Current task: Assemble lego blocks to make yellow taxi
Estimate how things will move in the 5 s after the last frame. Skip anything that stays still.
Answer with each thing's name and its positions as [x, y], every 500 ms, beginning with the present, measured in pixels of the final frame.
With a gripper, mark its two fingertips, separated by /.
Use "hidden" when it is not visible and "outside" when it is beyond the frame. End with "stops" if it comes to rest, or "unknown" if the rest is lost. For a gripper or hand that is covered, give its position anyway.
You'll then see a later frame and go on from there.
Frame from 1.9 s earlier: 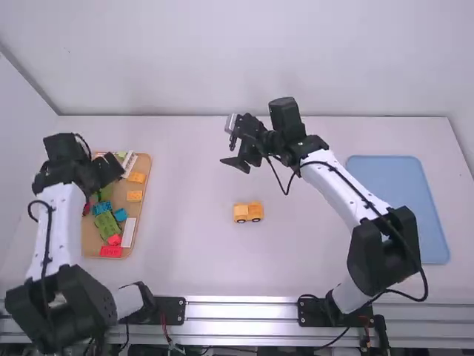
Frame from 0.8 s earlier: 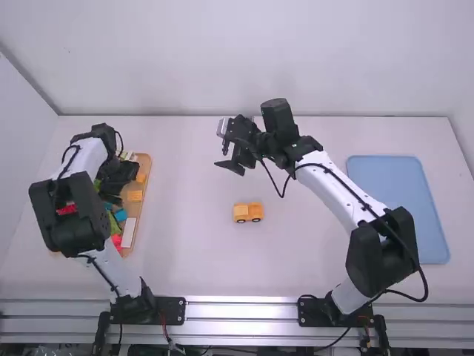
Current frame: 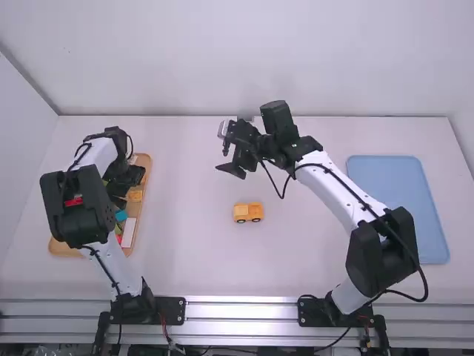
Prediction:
small yellow lego brick: [134, 196] [134, 196] [134, 196] [134, 196] hidden hidden hidden hidden hidden [200, 159] [229, 165]
robot's left gripper: [122, 208]/[137, 185] [127, 209]/[140, 186] [131, 208]/[139, 188] [136, 206]/[140, 191] [138, 204]/[140, 194] [137, 202]/[140, 192] [137, 201]/[139, 193] [136, 201]/[139, 194] [128, 171]/[134, 164] [197, 161]/[204, 164] [231, 165]/[233, 173]
robot's right gripper: [217, 166]/[225, 134] [217, 166]/[225, 134] [217, 166]/[225, 134] [217, 166]/[224, 134] [219, 167]/[226, 135] [219, 167]/[226, 135] [219, 167]/[226, 135] [220, 166]/[228, 134] [225, 161]/[234, 130] [238, 164]/[241, 138] [237, 173]/[230, 147]

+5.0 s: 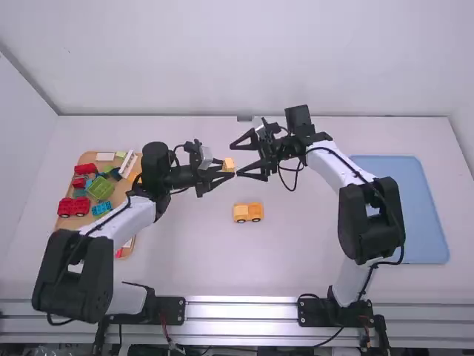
small yellow lego brick: [229, 165] [232, 161] [232, 160] [231, 155] [251, 174] [279, 204] [285, 211] stops
robot's left gripper: [231, 165]/[233, 173] [234, 161]/[237, 169] [234, 161]/[237, 168] [232, 155]/[239, 174] [202, 172]/[225, 180] [193, 160]/[218, 167] [192, 161]/[218, 168] [192, 161]/[218, 168] [209, 167]/[228, 185] [233, 189]/[234, 218] [240, 195]/[240, 224]
robot's right gripper: [237, 173]/[230, 147] [234, 168]/[229, 152] [232, 165]/[229, 155] [229, 163]/[227, 154] [247, 159]/[252, 154] [272, 202]/[273, 194] [279, 212]/[279, 205] [279, 221]/[280, 195] [286, 204]/[289, 177] [291, 206]/[296, 179] [283, 220]/[291, 194]

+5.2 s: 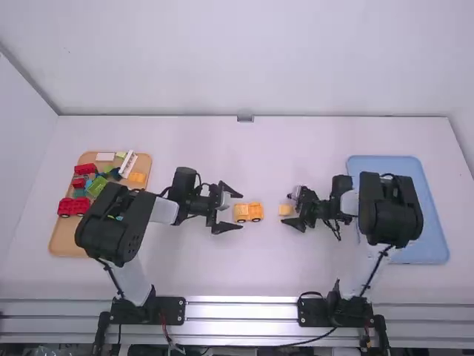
small yellow lego brick: [285, 211] [285, 211] [276, 205] [267, 207] [259, 212] [256, 215] stops
robot's left gripper: [243, 197]/[242, 226] [240, 200]/[241, 229] [241, 200]/[242, 227] [247, 200]/[249, 225] [248, 208]/[248, 223] [247, 213]/[247, 228] stops
robot's right gripper: [282, 220]/[288, 197] [284, 213]/[285, 206] [277, 206]/[277, 198] [263, 211]/[262, 203] [257, 215]/[257, 207] [254, 218]/[254, 210] [254, 220]/[254, 213] [254, 227]/[254, 207] [256, 221]/[256, 203] [253, 217]/[253, 212] [252, 220]/[252, 206]

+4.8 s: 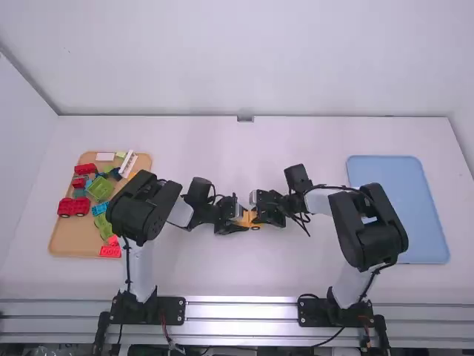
robot's left gripper: [247, 212]/[247, 228] [247, 212]/[247, 228] [247, 212]/[247, 228] [247, 213]/[247, 228] [247, 213]/[247, 229] [247, 212]/[247, 228] [247, 209]/[247, 231] [232, 200]/[237, 226] [175, 170]/[202, 191] [108, 192]/[145, 181] [73, 176]/[107, 156]
robot's right gripper: [253, 218]/[253, 211] [251, 222]/[251, 202] [262, 212]/[263, 206] [258, 212]/[258, 212] [251, 216]/[251, 216] [251, 217]/[251, 217] [259, 214]/[260, 184] [252, 200]/[257, 171] [235, 184]/[242, 157] [213, 176]/[217, 144] [208, 175]/[212, 143]

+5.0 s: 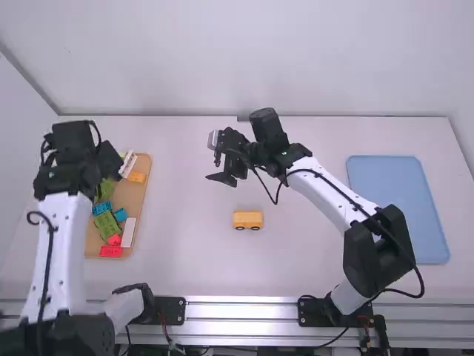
robot's left gripper: [73, 176]/[107, 156] [106, 166]/[137, 155] [121, 181]/[147, 169] [130, 182]/[146, 161] [132, 179]/[140, 159] [130, 185]/[139, 162] [132, 188]/[140, 168] [132, 187]/[140, 172] [134, 182]/[138, 174] [132, 182]/[136, 176] [124, 176]/[131, 171]
robot's right gripper: [208, 175]/[212, 143] [212, 171]/[218, 139] [221, 165]/[230, 134] [226, 165]/[235, 135] [231, 163]/[241, 133] [231, 163]/[241, 134] [231, 164]/[241, 134] [231, 164]/[241, 134] [231, 164]/[241, 134] [235, 163]/[244, 134] [237, 162]/[247, 133]

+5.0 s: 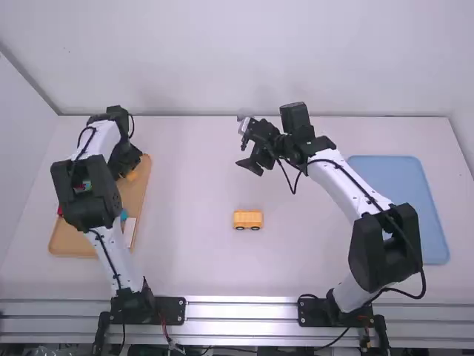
sloped yellow lego brick: [129, 174] [139, 165] hidden hidden [209, 220] stops
robot's left gripper: [124, 176]/[131, 171] [159, 173]/[168, 172] [192, 195]/[198, 200] [207, 214]/[208, 223] [208, 213]/[207, 223] [208, 202]/[209, 231] [196, 186]/[207, 212] [199, 203]/[205, 229] [206, 203]/[206, 228] [206, 211]/[207, 223] [208, 217]/[207, 225]
robot's right gripper: [237, 162]/[247, 133] [235, 168]/[242, 139] [248, 195]/[248, 165] [251, 200]/[247, 169] [251, 201]/[247, 169] [251, 200]/[247, 169] [250, 194]/[247, 161] [251, 189]/[252, 158] [248, 204]/[247, 173] [247, 197]/[250, 168] [256, 203]/[258, 174]

